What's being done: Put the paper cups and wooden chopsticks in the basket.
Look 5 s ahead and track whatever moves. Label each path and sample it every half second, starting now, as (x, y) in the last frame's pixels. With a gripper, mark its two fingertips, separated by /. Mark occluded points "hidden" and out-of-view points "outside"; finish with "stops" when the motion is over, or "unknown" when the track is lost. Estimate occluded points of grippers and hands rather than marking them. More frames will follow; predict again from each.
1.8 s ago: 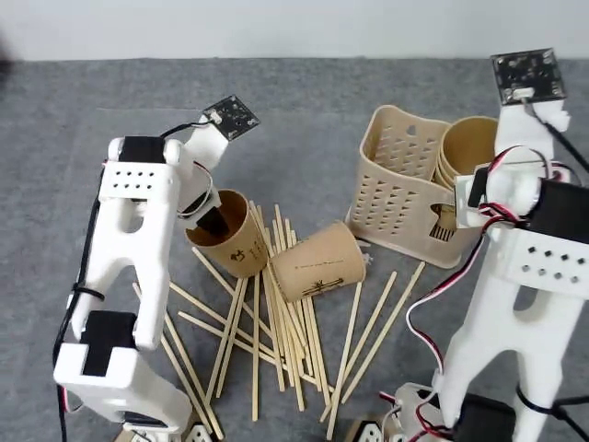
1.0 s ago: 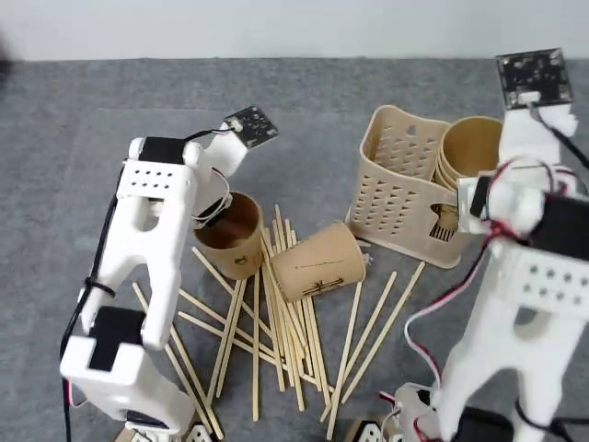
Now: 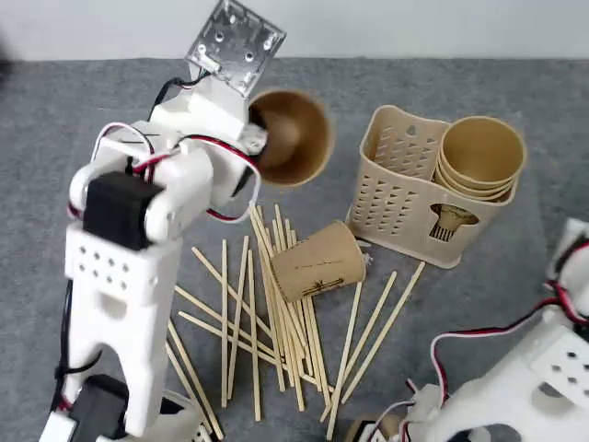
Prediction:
brown paper cup: (286, 140) (369, 142) (452, 144) (497, 149) (484, 158) stops
brown paper cup: (318, 262) (318, 262) (318, 262) (318, 262) (318, 262) (318, 262) (318, 262) (317, 261) (314, 253) (310, 239) (309, 226)
left gripper: (248, 116)/(259, 122) (331, 115)/(342, 120) (413, 113)/(425, 118) (436, 94)/(460, 103) (368, 48)/(423, 68) (240, 43)/(272, 48) (138, 85)/(163, 83) (102, 117)/(126, 118) (90, 136)/(112, 137) stops
right gripper: (567, 257)/(586, 264) outside outside outside outside (459, 264)/(481, 266) (404, 265)/(425, 261) (368, 263)/(389, 255) (343, 263)/(363, 252) (330, 264)/(349, 249) (329, 256)/(348, 241)

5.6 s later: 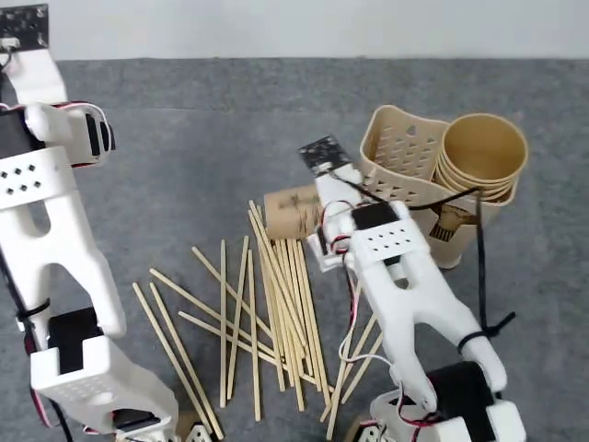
brown paper cup: (307, 211) (290, 174) (264, 136) (248, 117) (225, 103) (224, 101) (226, 100) (226, 98) (228, 100) (221, 109) (204, 110)
left gripper: (92, 137)/(114, 139) (91, 143)/(113, 145) (88, 158)/(111, 161) (82, 171)/(106, 173) (106, 158)/(138, 159) (170, 134)/(202, 140) (192, 132)/(225, 141) (185, 133)/(219, 144) (182, 137)/(212, 149) (186, 159)/(208, 169) (171, 157)/(190, 163)
right gripper: (328, 247)/(346, 232) (317, 236)/(336, 222) (306, 213)/(327, 201) (289, 179)/(311, 171) (286, 163)/(309, 159) (321, 174)/(345, 170) (343, 183)/(366, 180) (351, 186)/(374, 182) stops

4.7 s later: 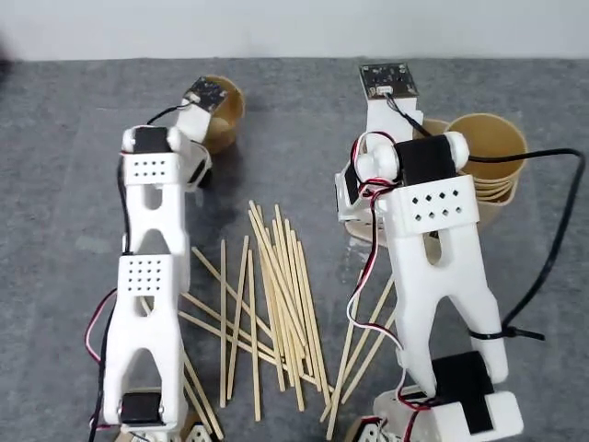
brown paper cup: (215, 114) (206, 112) (207, 113) (206, 115) (201, 115) (240, 116) (346, 122) (452, 129) (509, 137) (492, 147) (484, 153)
left gripper: (189, 172)/(207, 180) (160, 138)/(180, 144) (165, 122)/(194, 124) (176, 118)/(202, 119) (181, 117)/(193, 118) (218, 109)/(232, 111) (316, 104)/(330, 108) (414, 99)/(428, 104) (463, 88)/(484, 96) (440, 67)/(476, 82) (375, 57)/(415, 71)
right gripper: (353, 187)/(376, 183) (353, 187)/(376, 183) (353, 187)/(376, 183) (358, 187)/(381, 183) (391, 195)/(414, 193) (437, 223)/(456, 223) (449, 259)/(465, 259) (462, 294)/(474, 296) (471, 313)/(481, 315) (474, 307)/(484, 308) (484, 263)/(493, 265)

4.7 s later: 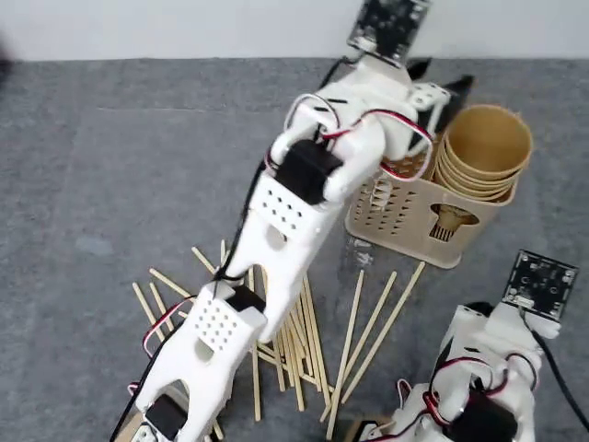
left gripper: (431, 59)/(473, 76) (338, 56)/(375, 67) (259, 45)/(273, 52) (255, 61)/(270, 67) (204, 54)/(219, 58) (121, 110)/(136, 110) (63, 193)/(77, 193) (78, 244)/(92, 243) (89, 263)/(103, 262) (93, 273)/(107, 271) (94, 274)/(108, 273)
right gripper: (475, 304)/(485, 306) (490, 236)/(499, 238) (475, 154)/(483, 154) (475, 145)/(483, 146) (485, 150)/(493, 151) (407, 223)/(417, 221) (332, 271)/(348, 262) (273, 284)/(298, 267) (253, 280)/(286, 259) (254, 272)/(290, 250) (256, 267)/(285, 250)

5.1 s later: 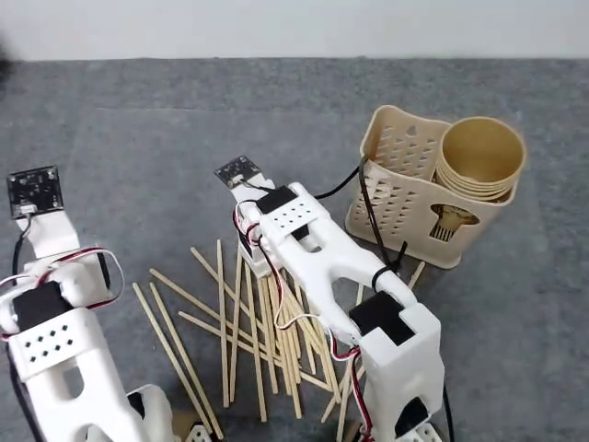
wooden chopstick: (280, 278) (274, 279) (268, 280) (269, 280) (272, 280) (272, 280) (268, 280) (268, 280) (268, 280) (267, 280) (260, 259)
wooden chopstick: (280, 285) (274, 286) (269, 287) (270, 287) (272, 287) (272, 287) (268, 287) (268, 287) (268, 287) (268, 285) (261, 265)
wooden chopstick: (277, 281) (274, 281) (270, 282) (271, 282) (272, 282) (271, 282) (269, 282) (269, 282) (269, 282) (267, 282) (261, 262)
wooden chopstick: (287, 281) (283, 281) (279, 282) (279, 282) (279, 282) (279, 282) (276, 282) (276, 282) (276, 282) (271, 281) (265, 260)
wooden chopstick: (283, 333) (286, 334) (288, 334) (289, 334) (291, 334) (292, 333) (292, 333) (292, 333) (294, 333) (302, 324) (301, 312)
wooden chopstick: (264, 312) (266, 312) (267, 312) (268, 312) (267, 312) (266, 312) (265, 312) (267, 312) (274, 311) stops
wooden chopstick: (298, 296) (298, 296) (298, 296) (298, 296) (298, 296) (298, 296) (298, 296) (298, 296) (312, 299) (314, 304) (314, 305)
wooden chopstick: (317, 321) (316, 321) (315, 321) (315, 321) (315, 321) (315, 321) (315, 321) (315, 321) (323, 314) (325, 312) (328, 310)
right gripper: (257, 266)/(283, 250) (249, 272)/(277, 255) (241, 278)/(271, 260) (244, 277)/(273, 259) (249, 276)/(277, 257) (248, 278)/(277, 260) (244, 282)/(275, 263) (247, 284)/(283, 262) (255, 291)/(280, 274) (260, 287)/(272, 279) (255, 267)/(266, 259)

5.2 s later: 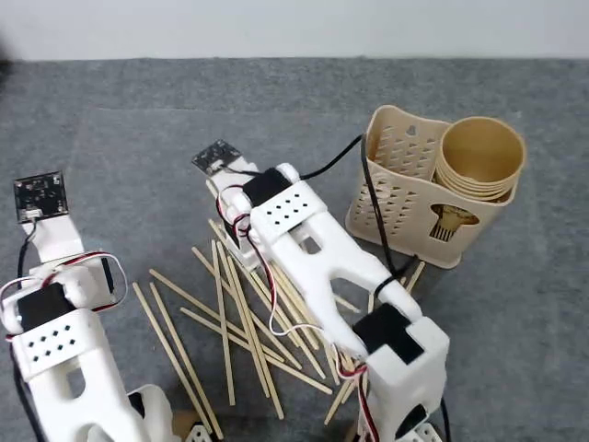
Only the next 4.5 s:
wooden chopstick: (257, 250) (233, 210) (216, 176) (229, 133) (248, 87) (355, 39) (412, 55) (395, 108) hidden (387, 155)
wooden chopstick: (259, 257) (235, 217) (218, 182) (229, 139) (247, 94) (353, 45) (410, 60) (397, 124) hidden (384, 157)
wooden chopstick: (259, 254) (237, 222) (229, 224) (219, 225) (208, 223) (200, 226) stops
wooden chopstick: (262, 252) (238, 213) (222, 182) (247, 175) (281, 173) (305, 194) stops
wooden chopstick: (300, 307) (294, 298) (288, 306) (287, 314) (286, 322) (287, 327) stops
right gripper: (252, 259)/(263, 250) (229, 220)/(241, 213) (214, 186)/(225, 179) (225, 142)/(237, 136) (241, 96)/(255, 90) (345, 33)/(360, 30) (403, 45)/(417, 43) (406, 83)/(431, 81) (369, 108)/(402, 99) (305, 160)/(337, 146)

